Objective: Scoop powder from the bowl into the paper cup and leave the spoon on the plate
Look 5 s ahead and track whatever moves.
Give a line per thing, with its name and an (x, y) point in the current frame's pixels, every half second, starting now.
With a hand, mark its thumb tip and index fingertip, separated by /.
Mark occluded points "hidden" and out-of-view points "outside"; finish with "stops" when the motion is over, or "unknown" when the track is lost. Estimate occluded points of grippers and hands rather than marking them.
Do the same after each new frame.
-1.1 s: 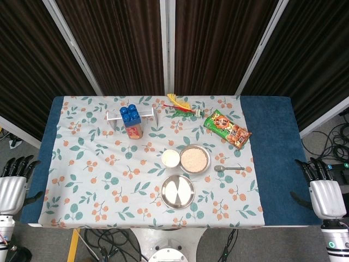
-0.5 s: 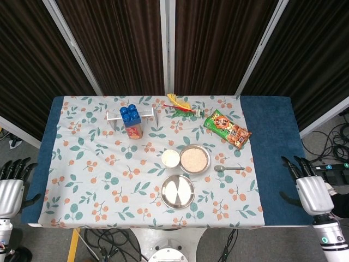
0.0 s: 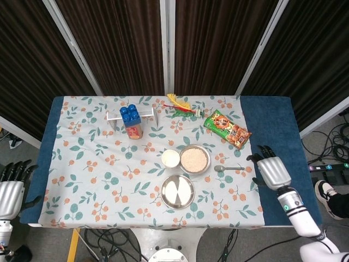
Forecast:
metal spoon: (228, 169) (228, 169) (228, 169) (228, 169) (229, 168) (228, 163) (221, 151) (204, 152) (197, 154) (200, 154) (203, 149)
right robot hand: (253, 179)/(247, 159) (239, 172)/(235, 160) (235, 172)/(232, 164) (235, 171)/(233, 165) (234, 170)/(232, 165) (234, 166)/(231, 161) (221, 153)/(216, 147) (206, 153)/(201, 148) (198, 155)/(193, 148) (203, 155)/(198, 148) (205, 152)/(199, 145)

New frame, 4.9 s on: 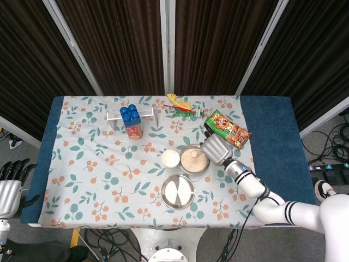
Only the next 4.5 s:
metal spoon: (206, 150) (191, 149) (183, 151) (179, 149) (179, 148) (183, 150) (184, 166) (183, 186) (185, 189) (185, 189)
right robot hand: (208, 152)/(202, 146) (193, 151)/(187, 144) (183, 152)/(176, 147) (184, 150)/(178, 145) (185, 147)/(181, 142) (186, 151)/(181, 146) (184, 168)/(176, 163) (184, 187)/(175, 181) (200, 186)/(189, 174) (258, 171)/(249, 144)

